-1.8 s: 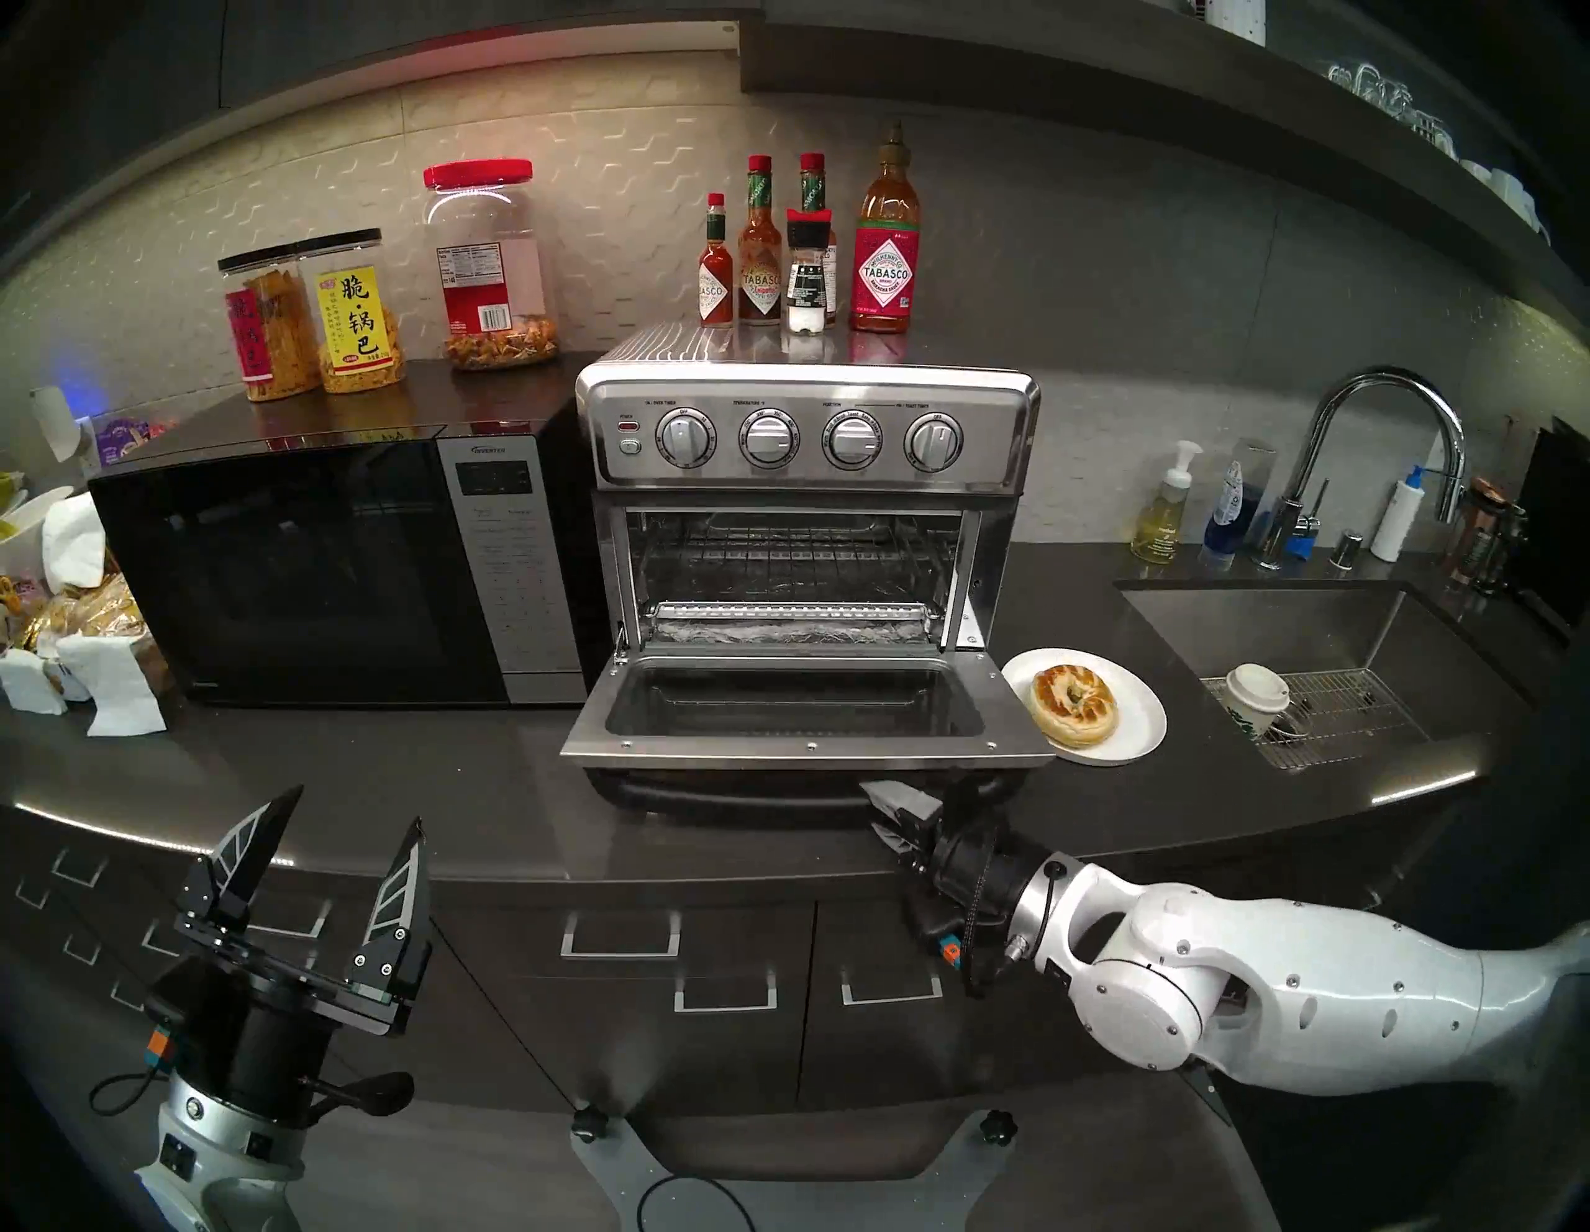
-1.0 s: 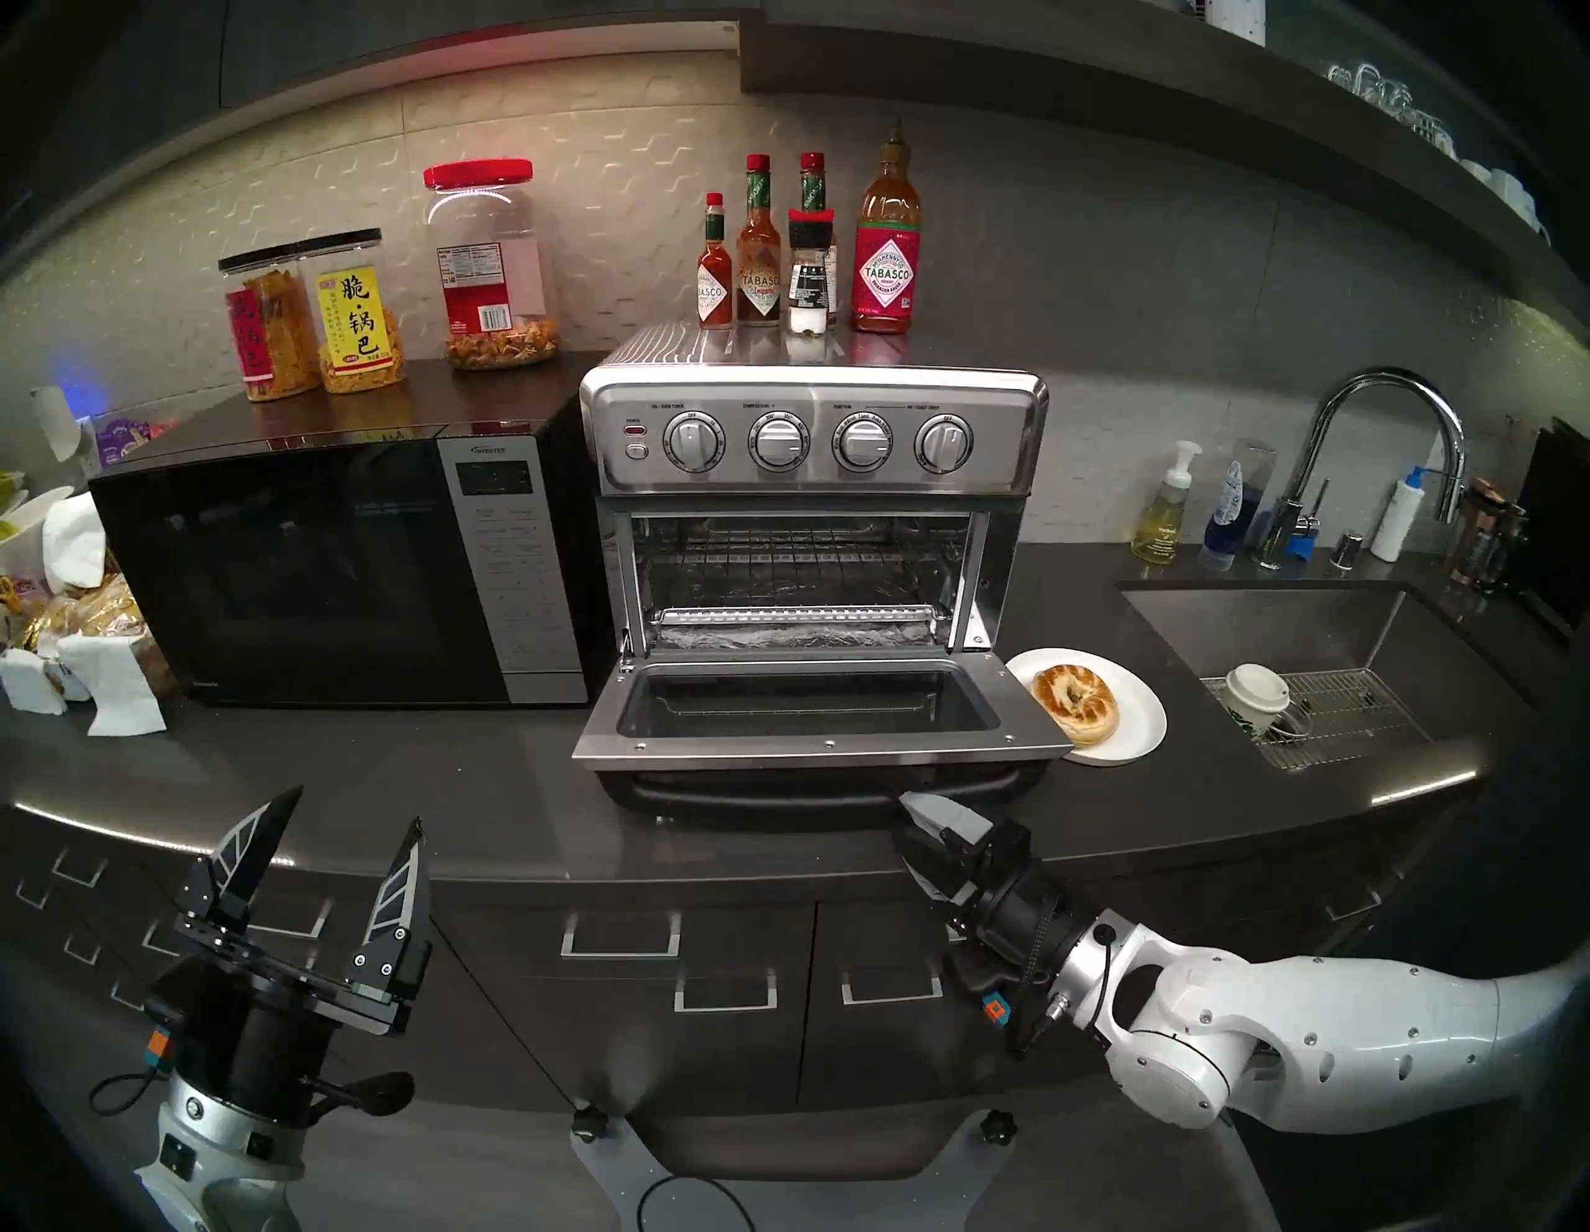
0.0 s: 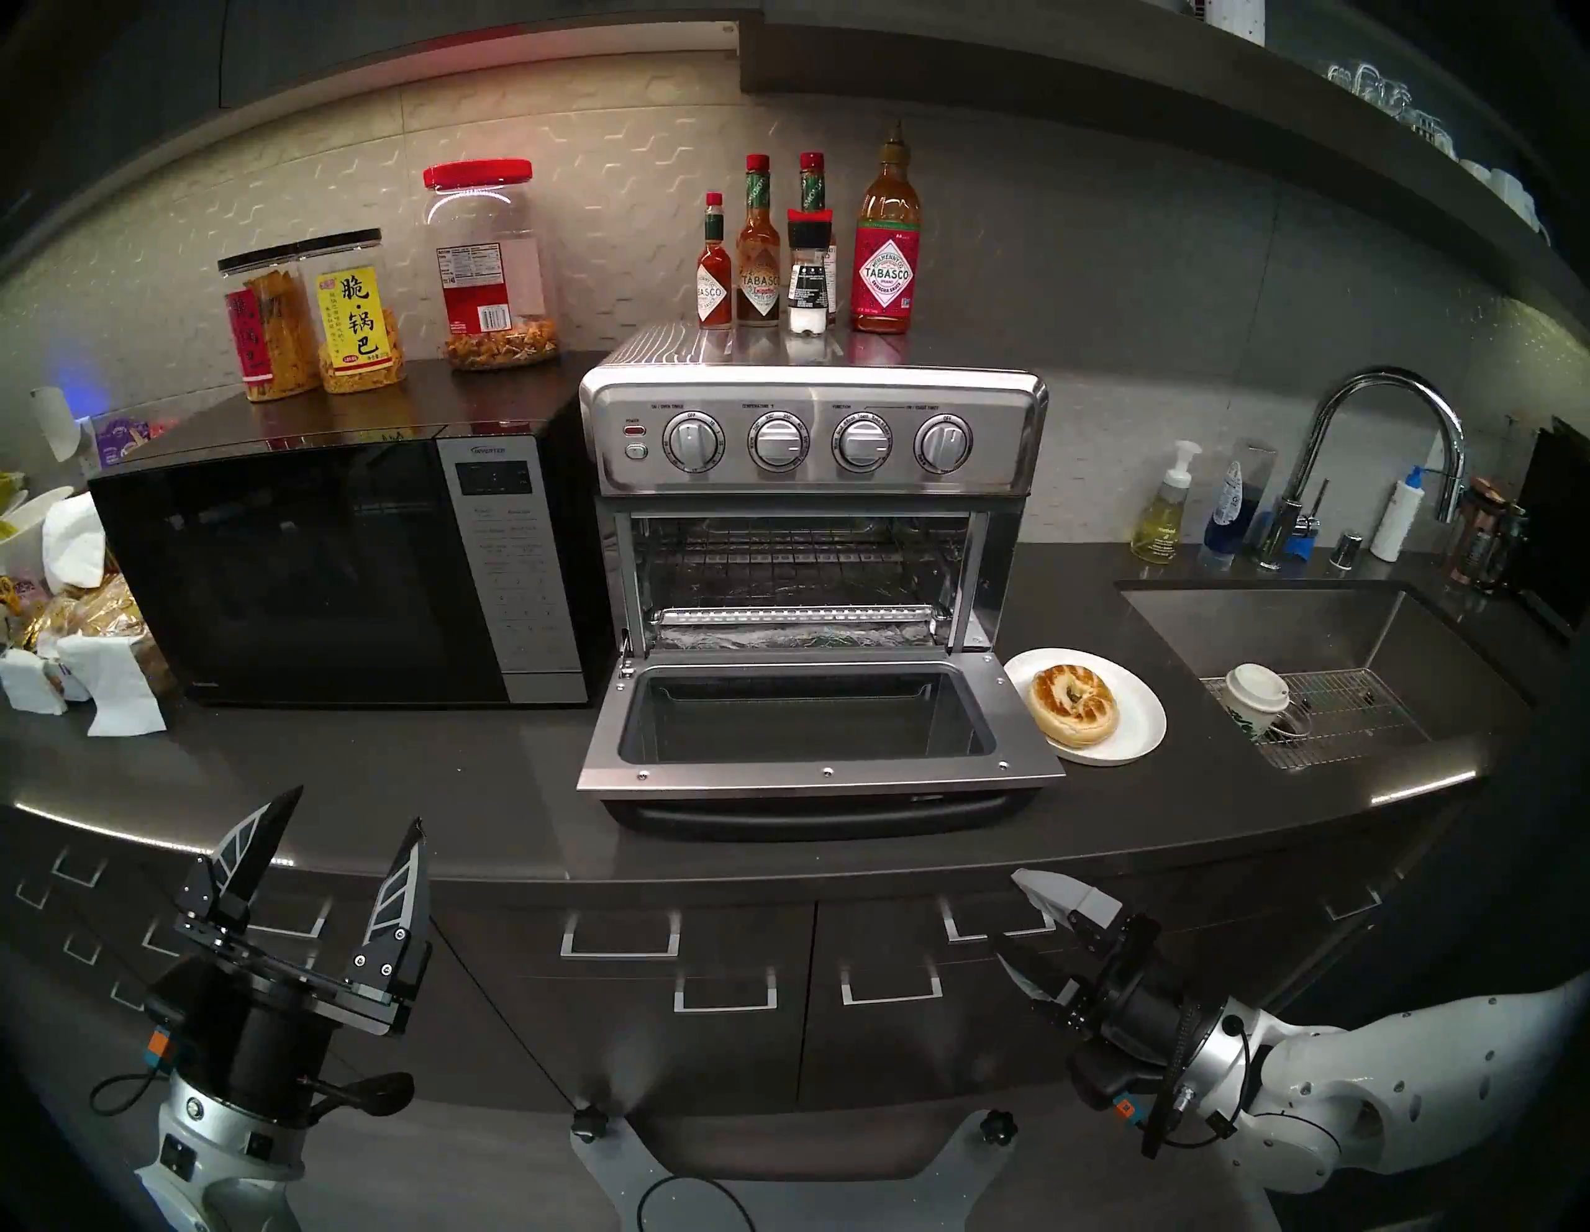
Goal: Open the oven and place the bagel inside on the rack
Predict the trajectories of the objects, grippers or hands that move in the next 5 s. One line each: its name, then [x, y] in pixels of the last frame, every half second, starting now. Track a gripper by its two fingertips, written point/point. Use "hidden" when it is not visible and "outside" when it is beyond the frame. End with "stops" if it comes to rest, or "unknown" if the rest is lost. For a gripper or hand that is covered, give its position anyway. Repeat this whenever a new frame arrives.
robot's right gripper: [1005, 872]/[990, 926] [1076, 778]/[1050, 825] [1160, 645]/[1124, 689] [1251, 514]/[1212, 562] [1218, 524]/[1182, 584] [1195, 528]/[1176, 595] [1210, 553]/[1218, 616] [1188, 600]/[1223, 650] [1130, 616]/[1175, 660] [1093, 630]/[1144, 673] [1095, 606]/[1147, 653]

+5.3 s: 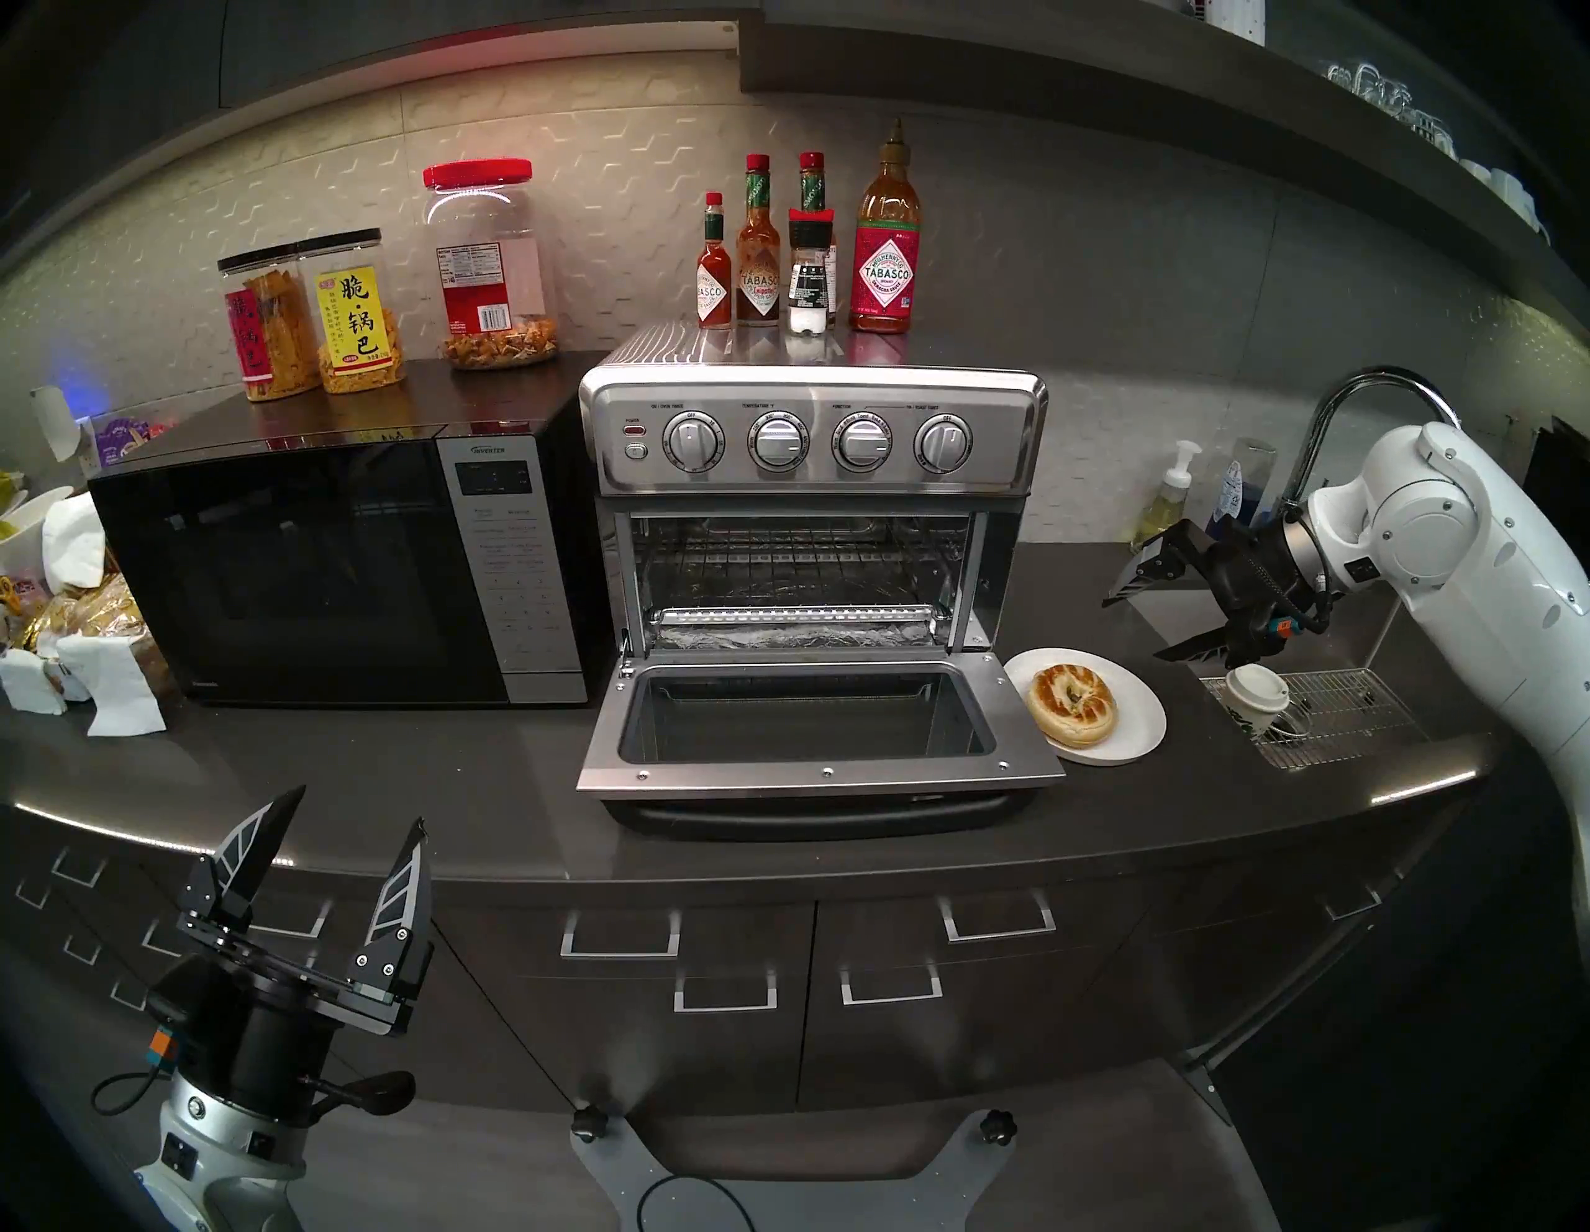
toasted bagel: [1073, 705] [1073, 705] [1073, 705] [1073, 705] [1073, 705] [1073, 705] [1071, 703] [1069, 704] [1071, 705] [1082, 698] [1096, 678]
robot's right gripper: [1109, 595]/[1158, 646] [1113, 677]/[1168, 723] [1102, 694]/[1160, 739] [1087, 687]/[1144, 732] [1078, 696]/[1136, 739] [1077, 693]/[1136, 735] [1071, 694]/[1130, 736] [1074, 702]/[1110, 728] [1083, 710]/[1096, 720] [1095, 702]/[1104, 708] [1110, 684]/[1119, 691]

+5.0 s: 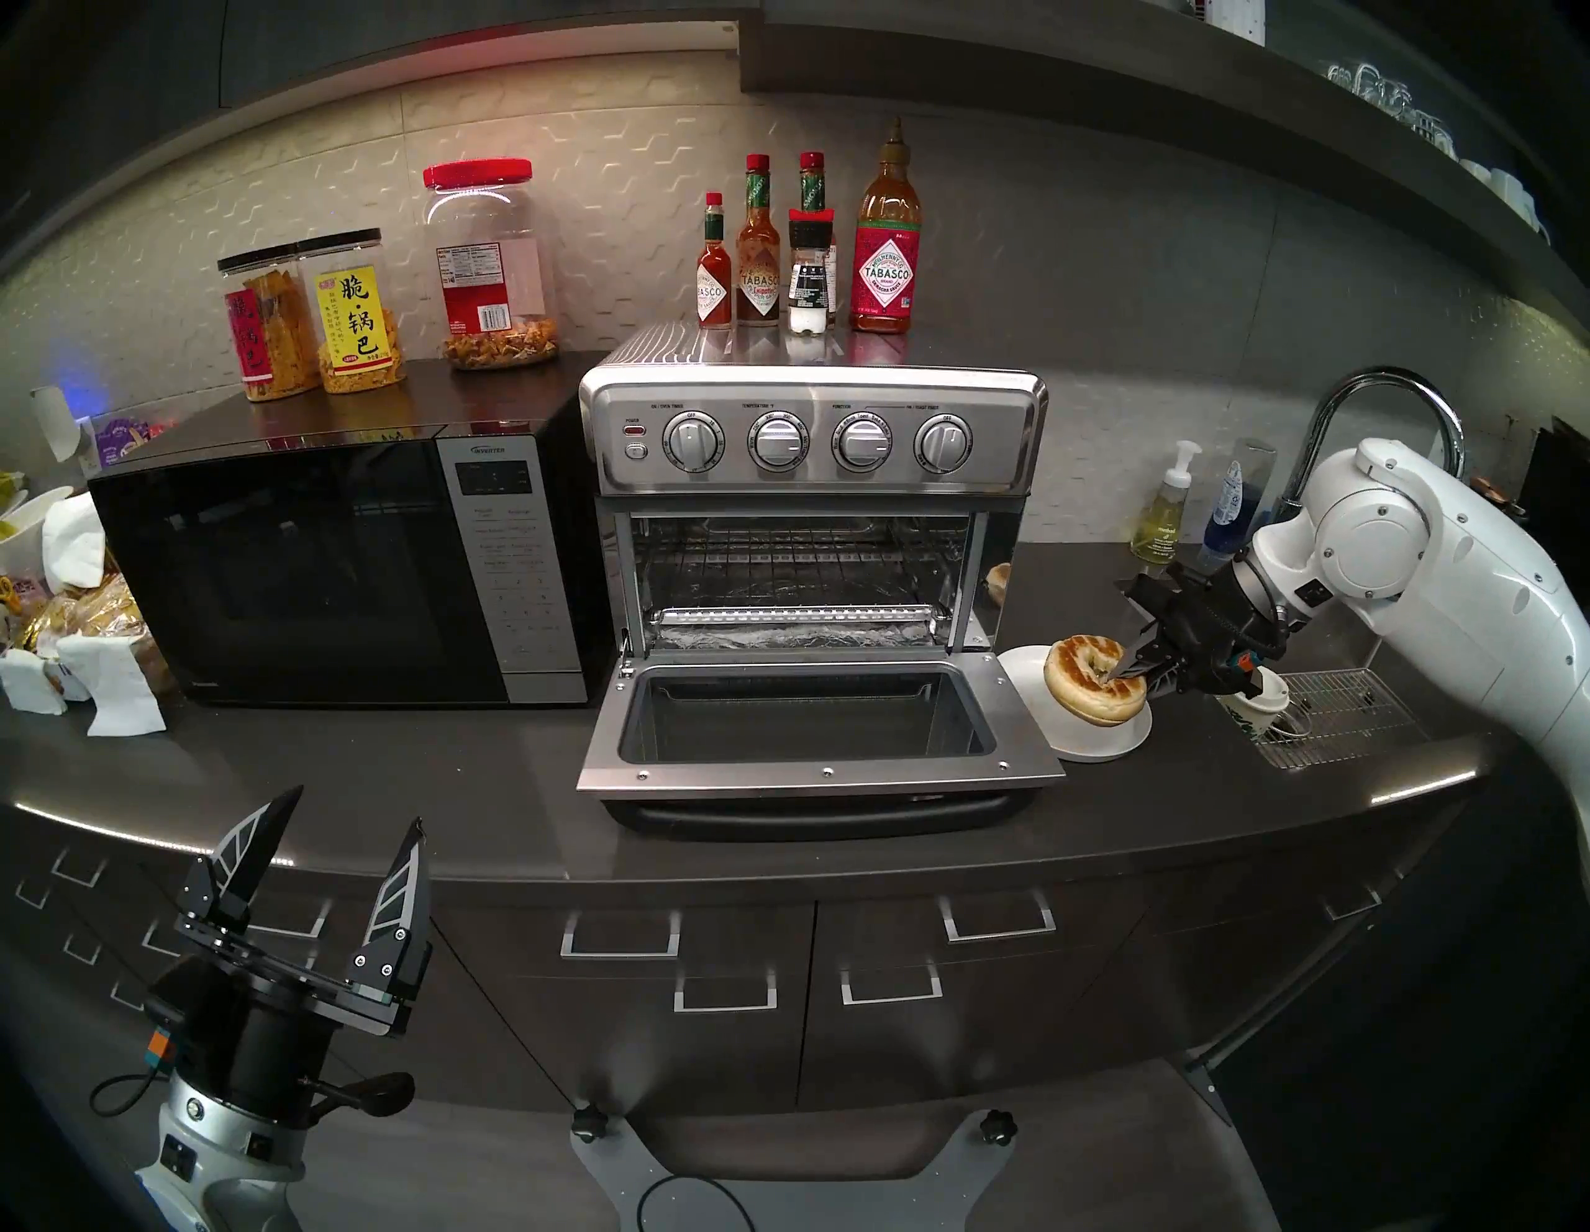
toasted bagel: [1096, 678] [1073, 675] [1036, 677] [970, 690] [917, 701] [866, 698] [823, 689] [814, 686] [787, 667] [750, 656] [734, 646]
robot's right gripper: [1110, 684]/[1119, 691] [1116, 672]/[1123, 678] [1063, 682]/[1069, 688] [995, 705]/[1000, 710] [945, 716]/[949, 722] [891, 710]/[895, 715] [849, 697]/[853, 703] [845, 699]/[848, 704] [822, 675]/[826, 680] [778, 664]/[781, 668] [752, 671]/[755, 675]

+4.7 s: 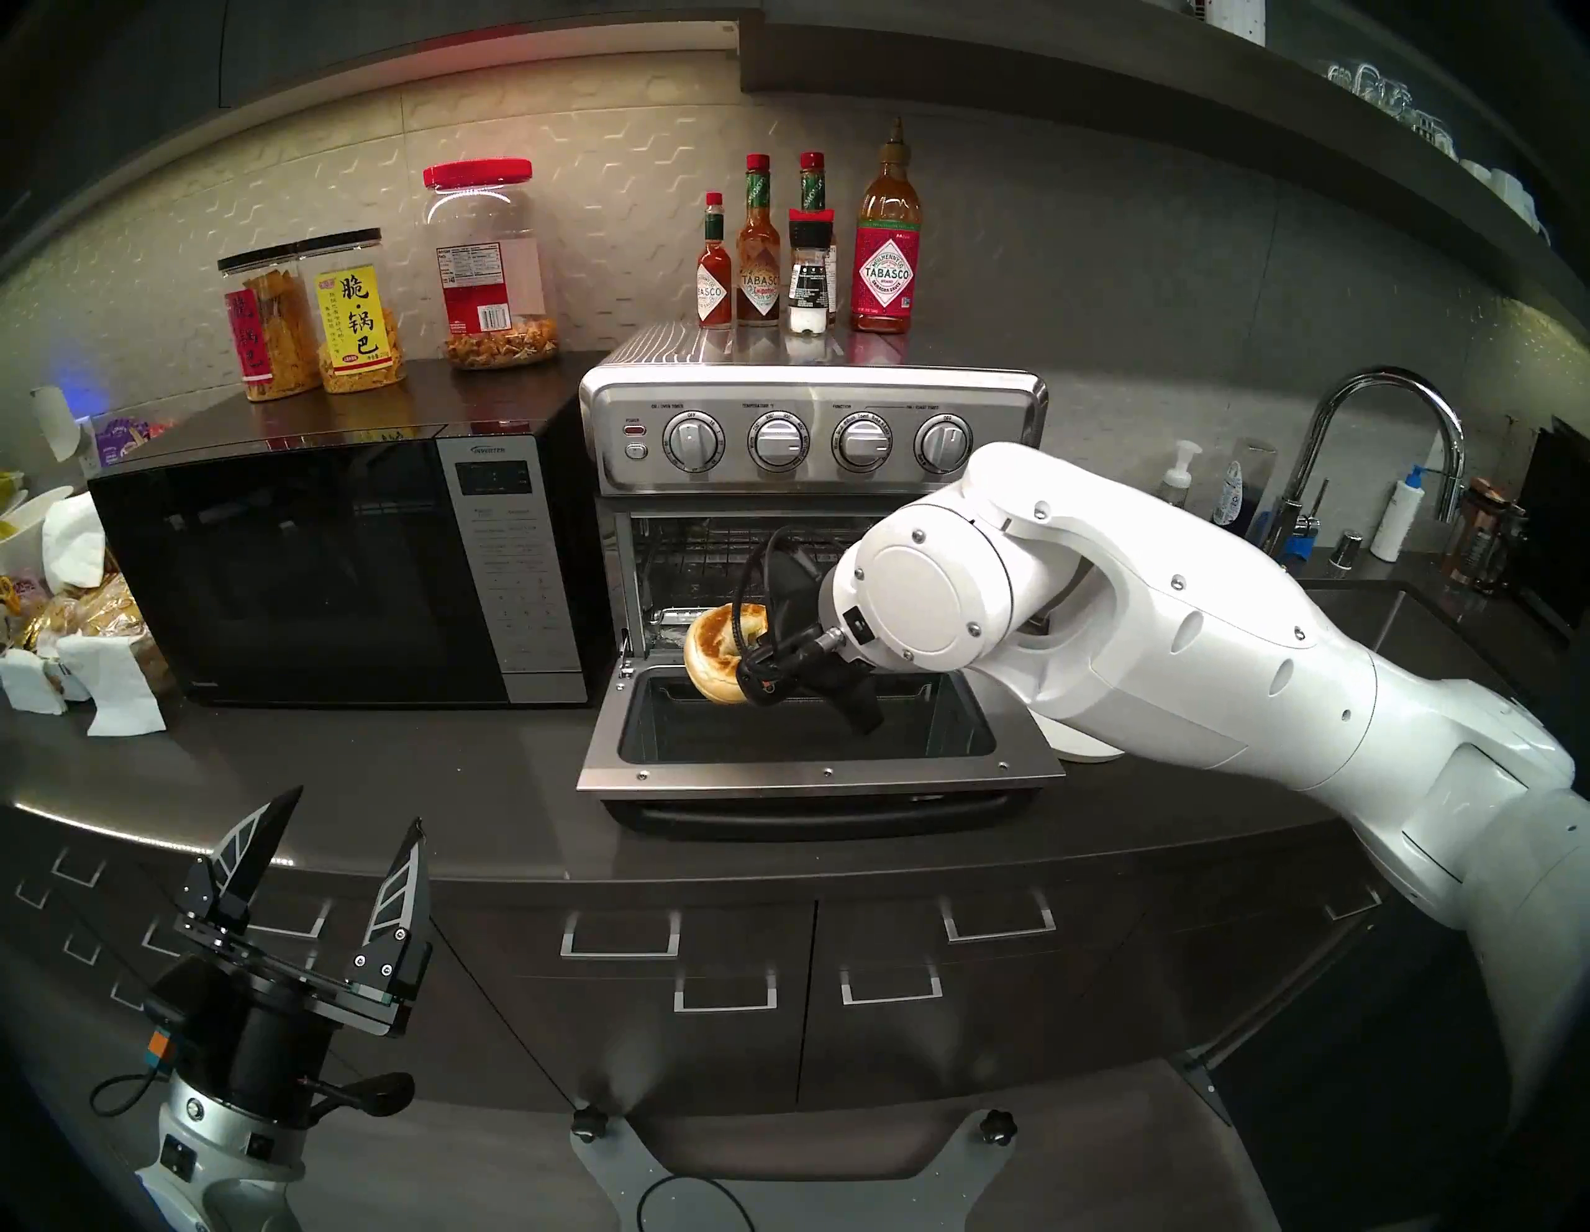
toasted bagel: [735, 653] [733, 641] [730, 628] [734, 611] [743, 594] [754, 582] stops
robot's right gripper: [765, 665]/[768, 670] [755, 663]/[757, 668] [755, 644]/[757, 649] [756, 628]/[758, 633] [767, 607]/[769, 612] [779, 593]/[780, 598] [771, 584]/[773, 588] [771, 578]/[782, 618] [763, 555]/[783, 627] [777, 556]/[798, 631] [764, 551]/[786, 630]

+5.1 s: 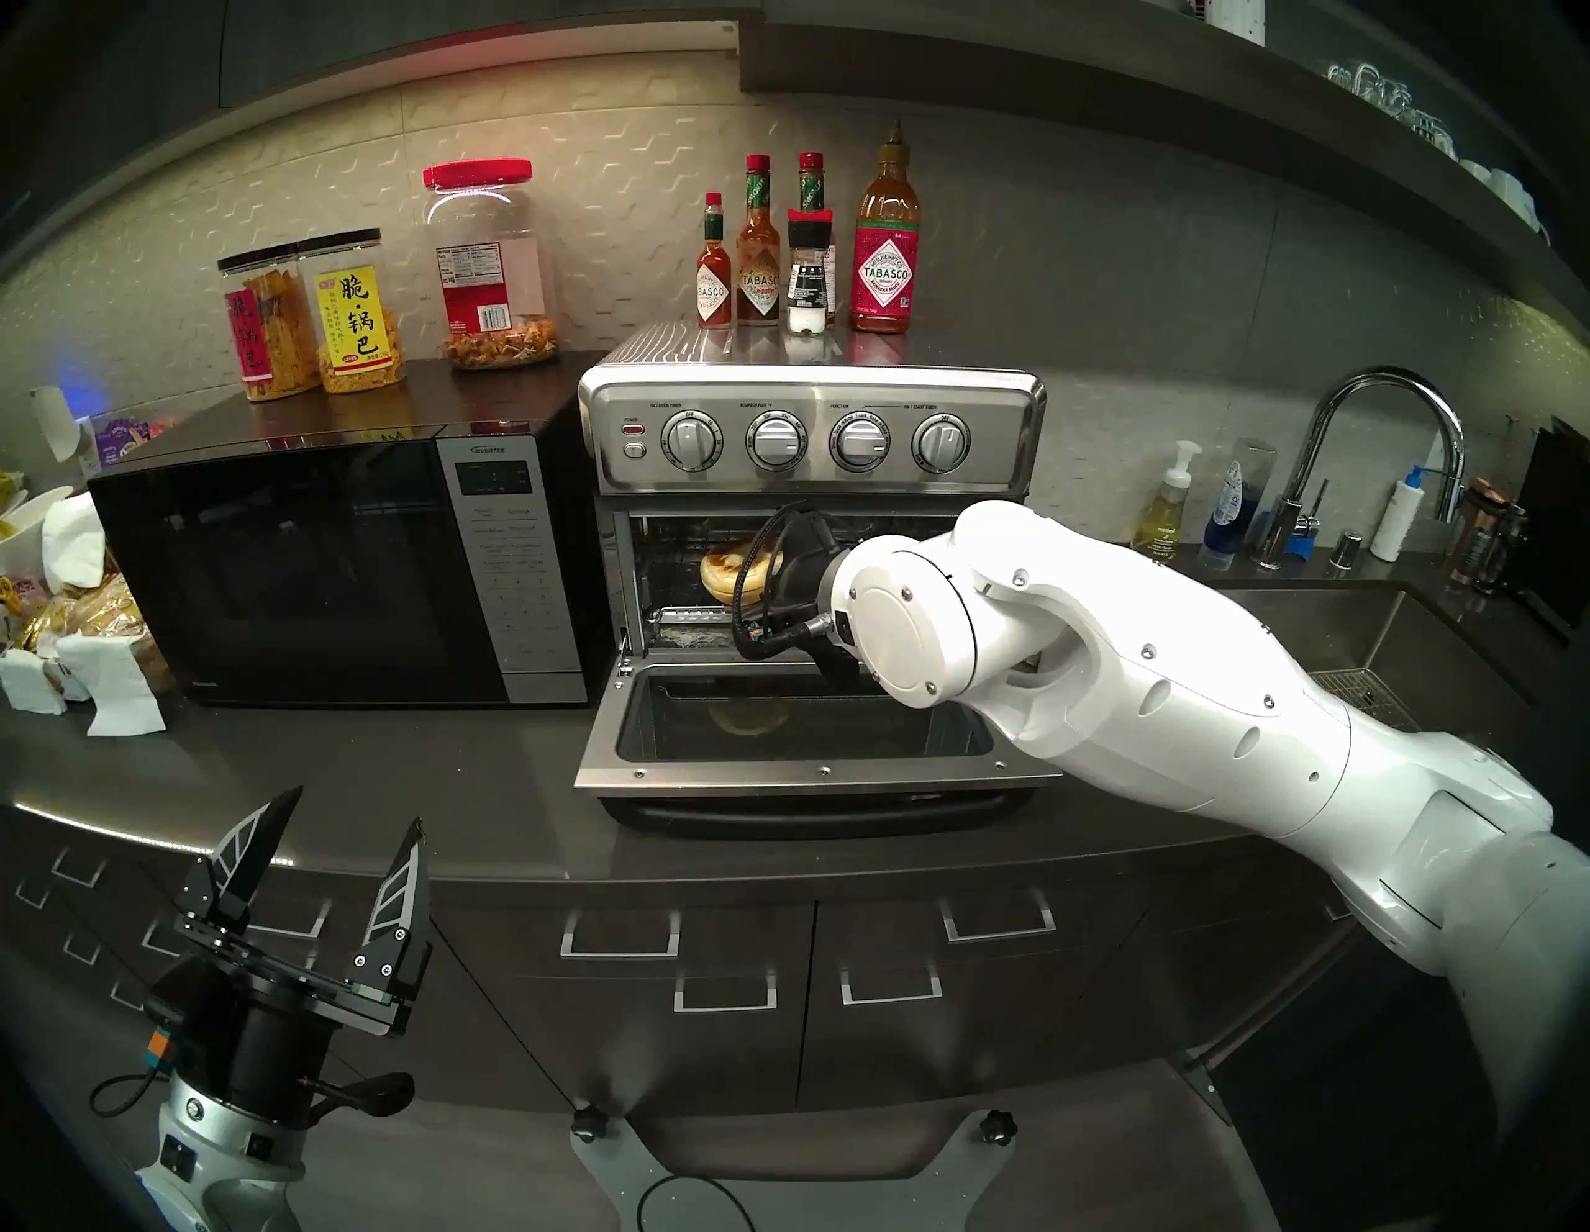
robot's right gripper: [763, 561]/[781, 625] [752, 608]/[753, 611] [744, 608]/[744, 611] [739, 601]/[740, 604] [737, 597]/[738, 600] [730, 594]/[731, 597] [730, 598]/[730, 601] [741, 624]/[742, 627] [783, 634]/[784, 638] [824, 655]/[825, 658] [843, 689]/[844, 692]

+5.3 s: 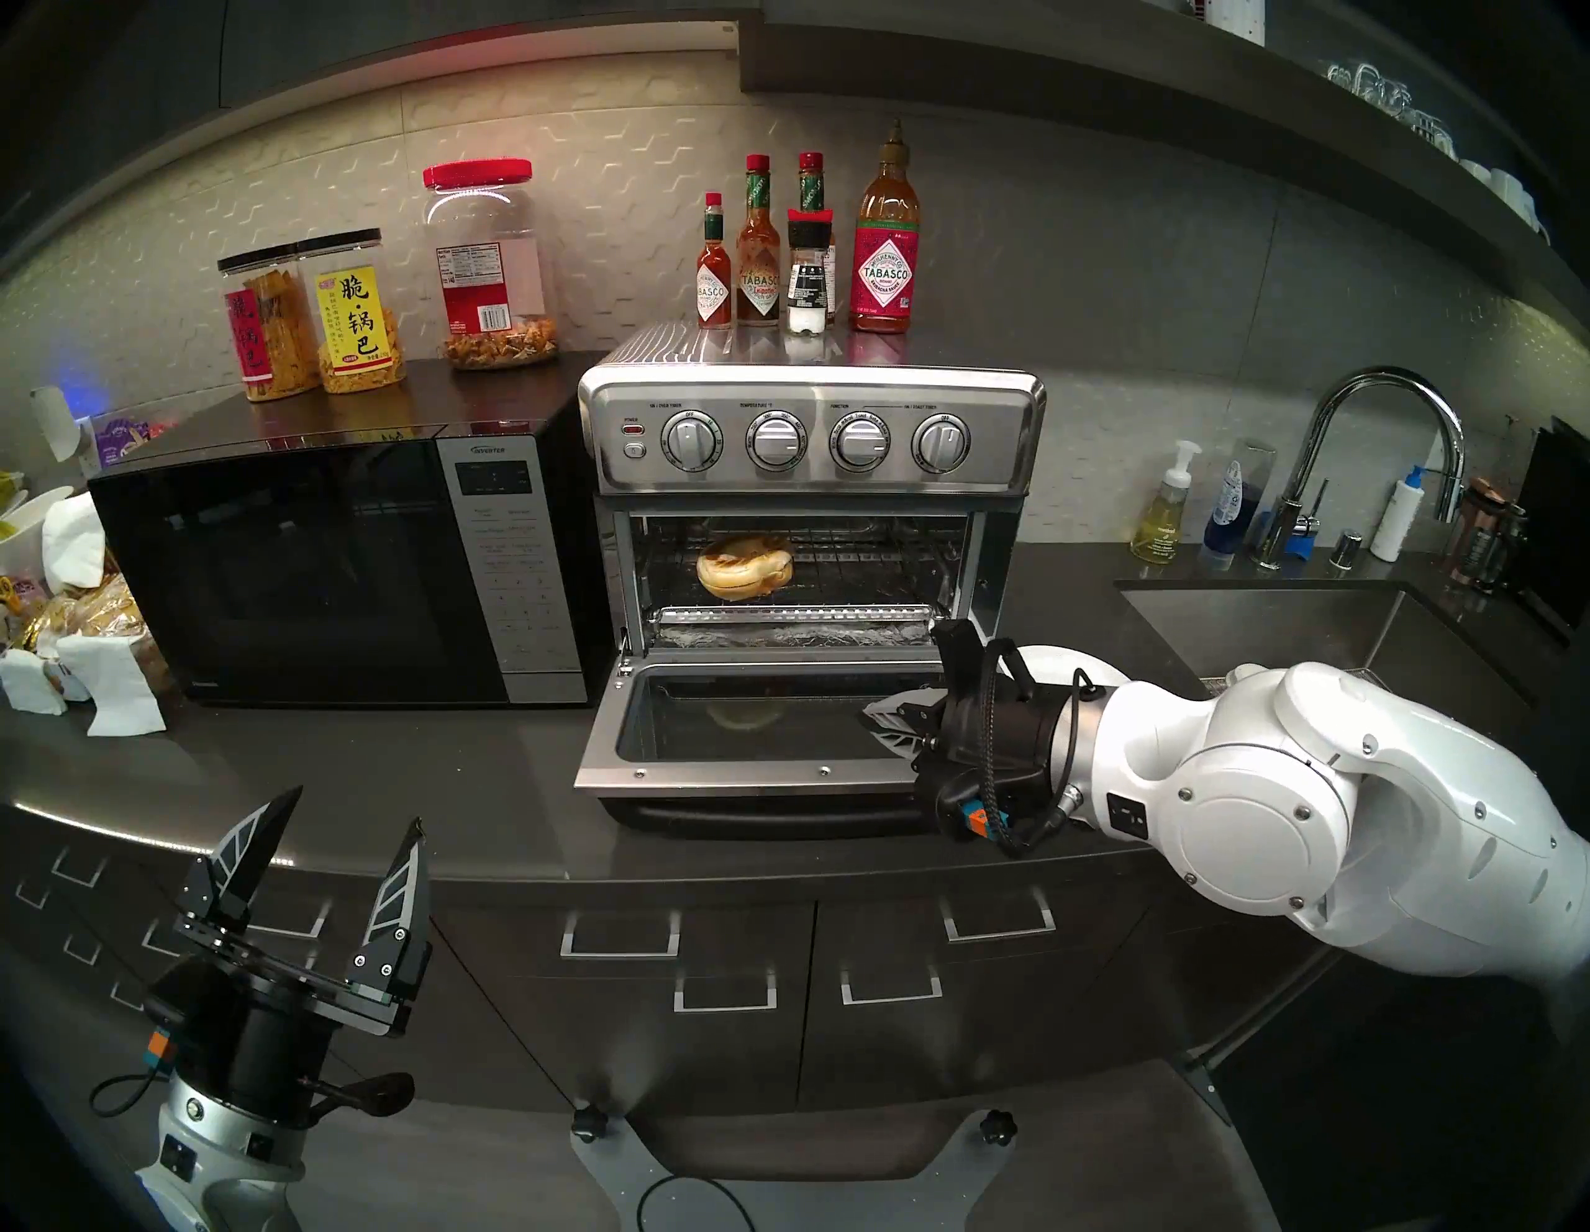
toaster oven door: [810, 730] [810, 730] [810, 730] [810, 730] [810, 730] [810, 728] [810, 725] [810, 730] [810, 715] [809, 673] [805, 623]
robot's right gripper: [866, 709]/[867, 712] [892, 757]/[893, 760] [909, 816]/[910, 819] [910, 825]/[911, 828] [891, 825]/[892, 828] [873, 807]/[874, 810] [864, 799]/[864, 802] [853, 805]/[854, 808] [853, 790]/[854, 793] [856, 686]/[857, 689] [872, 597]/[873, 600]

